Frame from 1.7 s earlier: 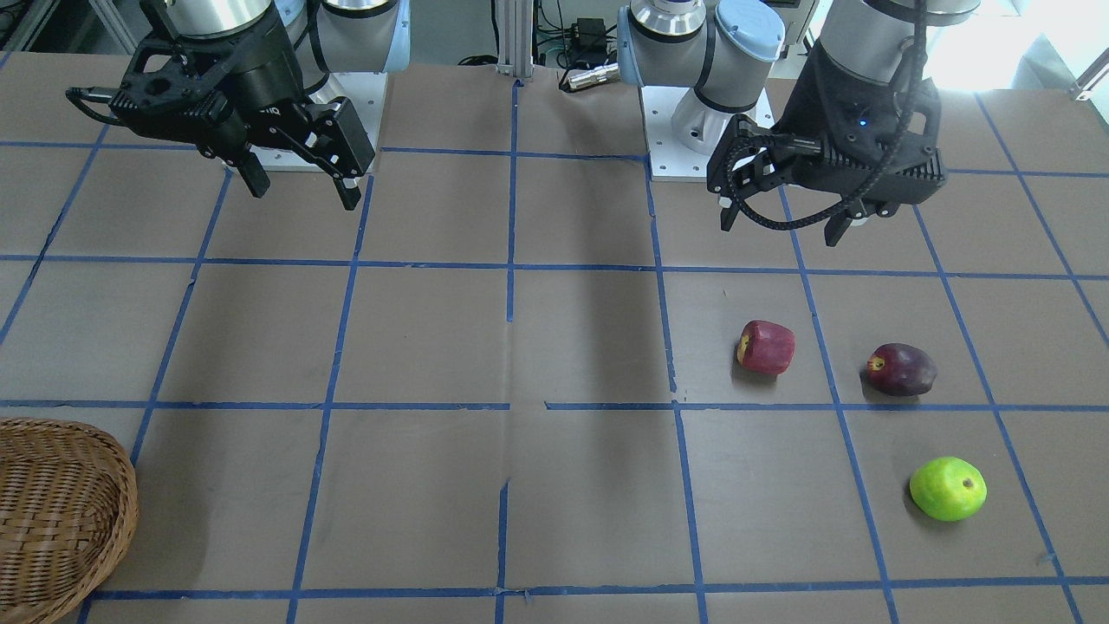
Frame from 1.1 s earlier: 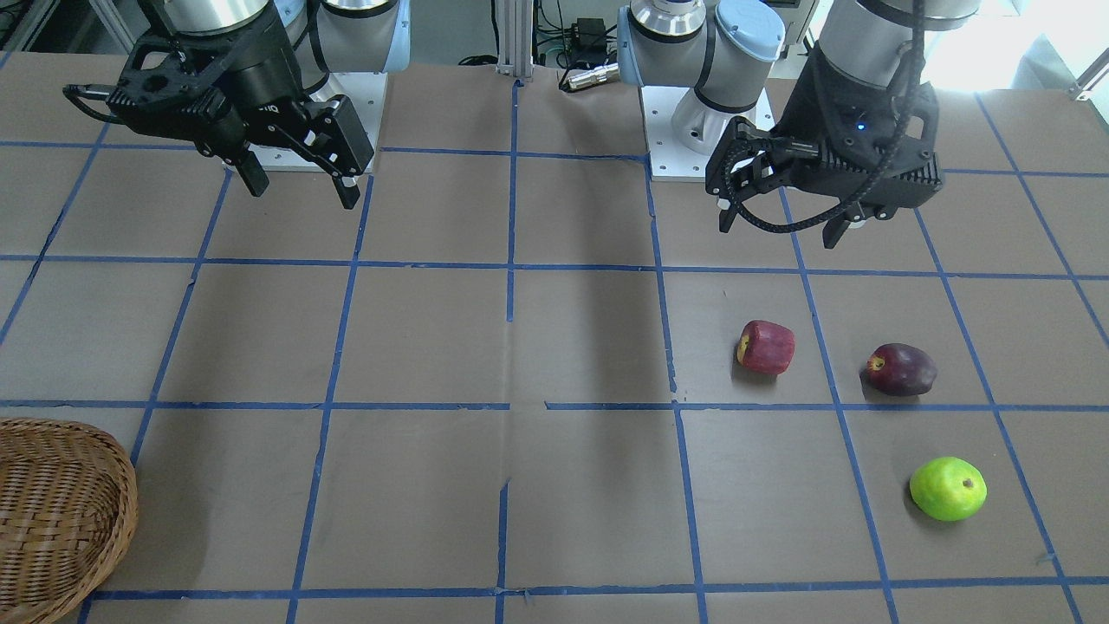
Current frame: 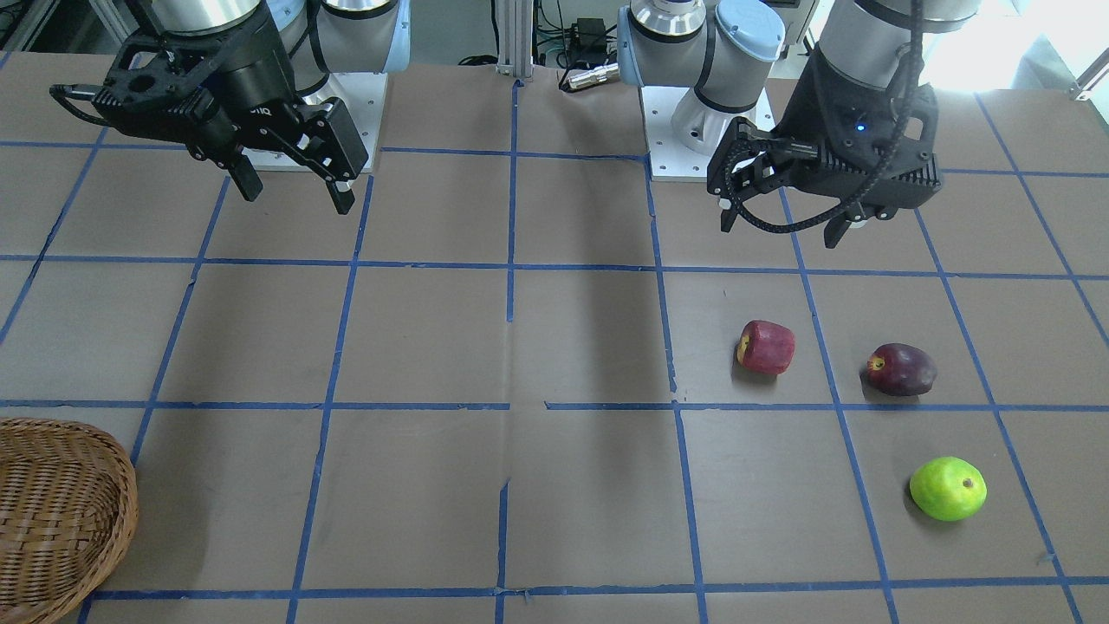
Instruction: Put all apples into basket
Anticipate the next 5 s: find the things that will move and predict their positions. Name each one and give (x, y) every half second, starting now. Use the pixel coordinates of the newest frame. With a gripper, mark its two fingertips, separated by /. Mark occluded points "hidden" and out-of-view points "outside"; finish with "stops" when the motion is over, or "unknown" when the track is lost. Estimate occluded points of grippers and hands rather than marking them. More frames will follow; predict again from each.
red apple: (766, 348) (766, 348) (766, 348) (766, 348) (767, 349) (770, 350) (742, 348) (653, 340) (577, 335) (500, 330) (471, 328)
robot's left gripper: (821, 241)/(727, 226) (827, 239)/(733, 222) (893, 316)/(812, 294) (851, 355)/(785, 330) (807, 356)/(748, 334) (791, 354)/(736, 335) (793, 355)/(751, 344) (657, 338)/(613, 330) (532, 322)/(490, 316) (501, 331)/(454, 326) (570, 358)/(510, 352)

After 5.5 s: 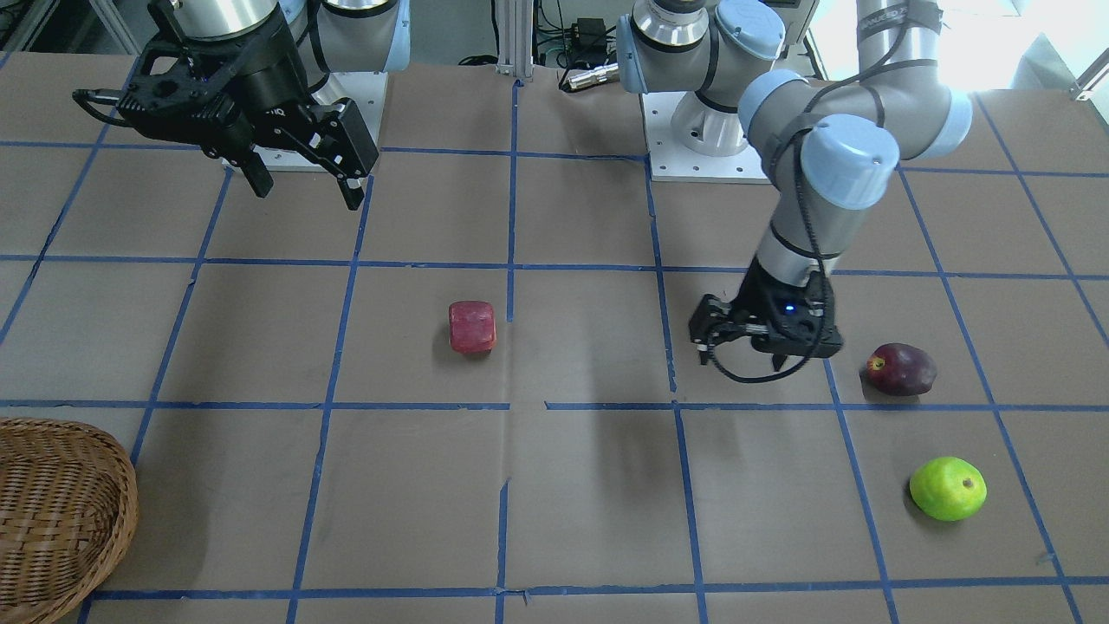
red apple: (471, 328) (471, 328) (471, 328) (471, 328) (471, 328) (471, 328) (471, 328) (331, 373) (152, 432) hidden hidden
dark purple apple: (899, 369) (899, 369) (899, 369) (900, 369) (903, 367) (906, 364) (908, 368) (890, 370) (860, 371) (680, 362) (573, 351)
robot's left gripper: (761, 367)/(696, 361) (932, 361)/(865, 363) (970, 375)/(905, 371) (958, 381)/(896, 374) (936, 361)/(883, 369) (942, 359)/(895, 374) (937, 360)/(892, 375) (929, 361)/(886, 372) (889, 366)/(836, 368) (712, 362)/(654, 360) (544, 336)/(489, 339)
robot's right gripper: (355, 205)/(272, 194) (365, 231)/(284, 218) (434, 304)/(359, 294) (465, 325)/(396, 318) (498, 345)/(435, 343) (498, 334)/(439, 337) (491, 329)/(448, 333) (426, 379)/(375, 379) (197, 431)/(138, 430) (38, 458)/outside outside

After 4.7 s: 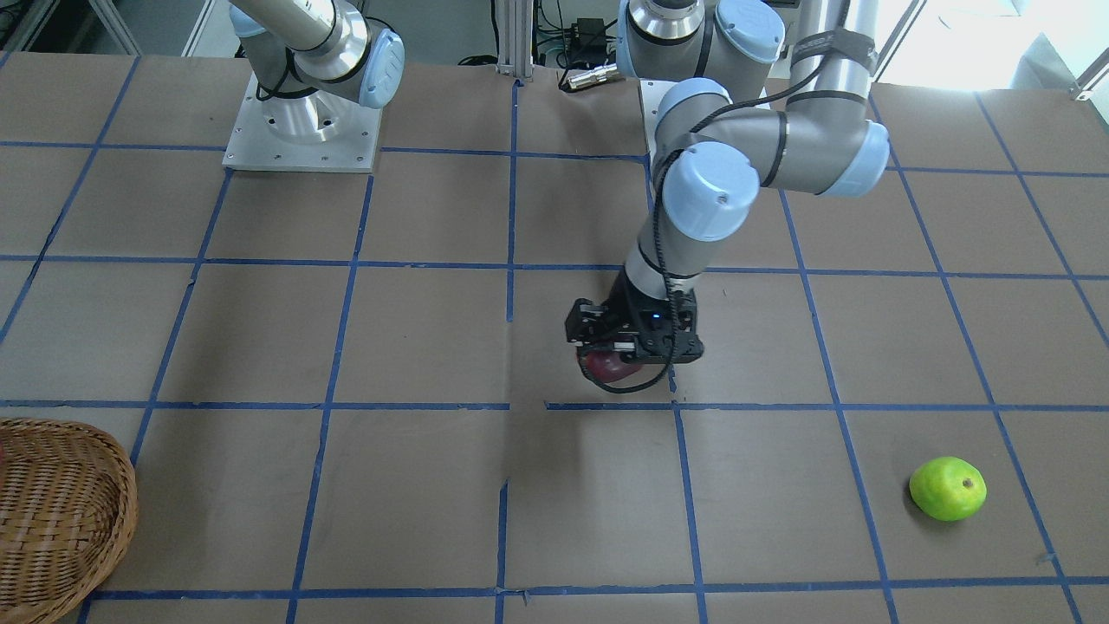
dark purple apple: (612, 359) (549, 346) (487, 333) (471, 320) (472, 308) (474, 296) (475, 291) (475, 291) (474, 290) (469, 289) (448, 296)
green apple: (948, 489) (948, 489) (948, 489) (948, 489) (948, 489) (948, 489) (947, 489) (947, 489) (941, 485) (914, 470) (839, 434)
robot's left gripper: (641, 351)/(584, 352) (508, 330)/(453, 331) (495, 339)/(435, 338) (567, 373)/(506, 368) (719, 382)/(657, 378) (850, 378)/(781, 367) (979, 412)/(909, 392) (1006, 483)/(938, 460) (972, 504)/(917, 488) (944, 487)/(888, 470) (886, 456)/(829, 440)
robot's right gripper: outside outside (32, 434)/outside (246, 420)/(168, 437) (456, 369)/(383, 376) (491, 317)/(423, 312) (487, 321)/(430, 305) (502, 308)/(447, 292) (499, 304)/(445, 287) (501, 296)/(448, 281) (495, 293)/(444, 282)

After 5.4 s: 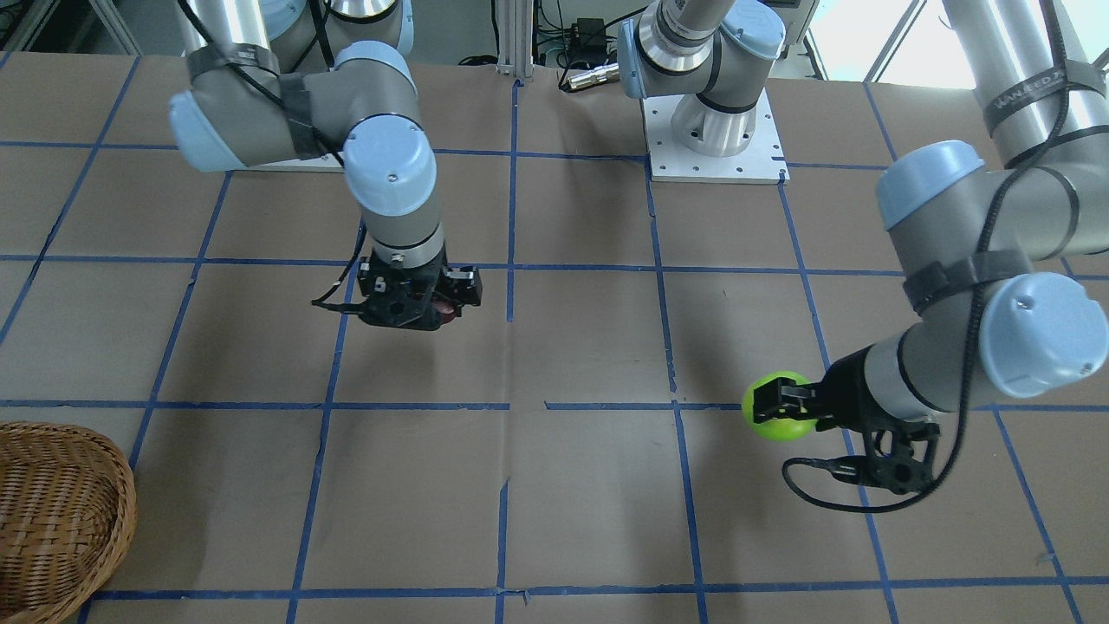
dark purple apple: (432, 302) (246, 390) (61, 479) (22, 498) (39, 492) (55, 486) stops
green apple: (780, 406) (636, 383) (491, 361) (452, 355) (452, 355) (452, 355) hidden hidden (451, 360) (381, 392) (312, 423)
robot's left gripper: (812, 423)/(758, 415) (627, 369)/(572, 369) (495, 354)/(443, 357) (492, 374)/(432, 380) (602, 384)/(528, 386) (849, 293)/(765, 283) (840, 233)/(753, 227) (813, 225)/(725, 217) stops
robot's right gripper: (455, 311)/(397, 306) (261, 373)/(186, 382) (63, 479)/outside (33, 486)/outside (91, 443)/(5, 467) (343, 413)/(264, 412) (482, 388)/(413, 378) (488, 370)/(425, 361) (486, 361)/(426, 354) (477, 371)/(423, 366) (389, 414)/(322, 419)

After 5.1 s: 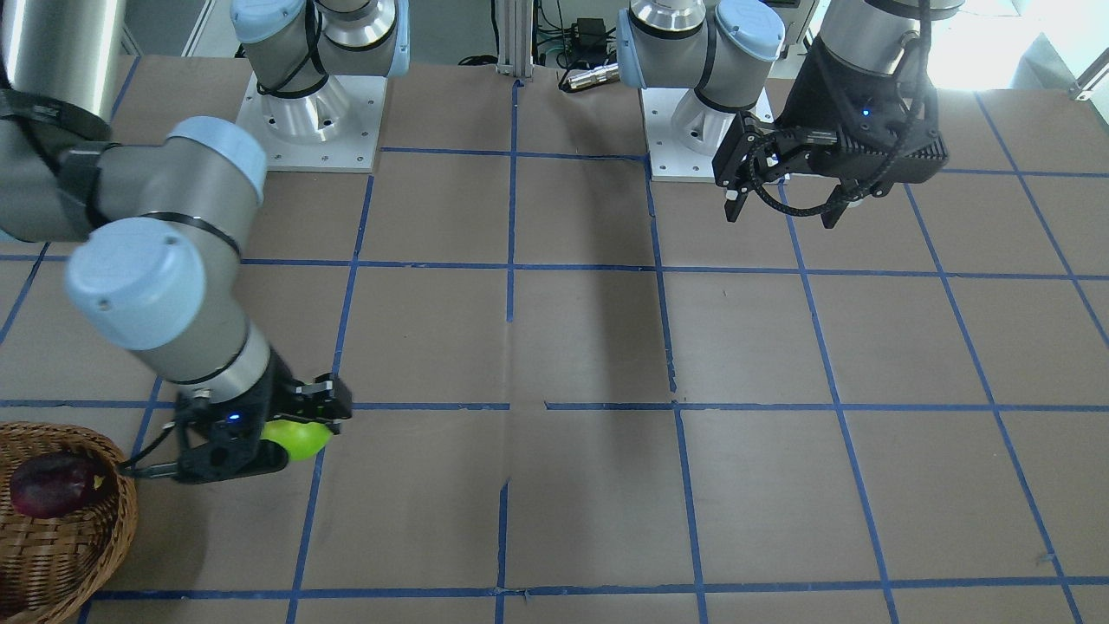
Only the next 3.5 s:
green apple: (296, 430) (166, 463) (36, 495) (0, 505) stops
robot's right gripper: (343, 424)/(273, 435) (116, 467)/(31, 503) outside outside (49, 334)/outside (302, 240)/(202, 254) (358, 207)/(258, 212) (359, 213)/(260, 208)

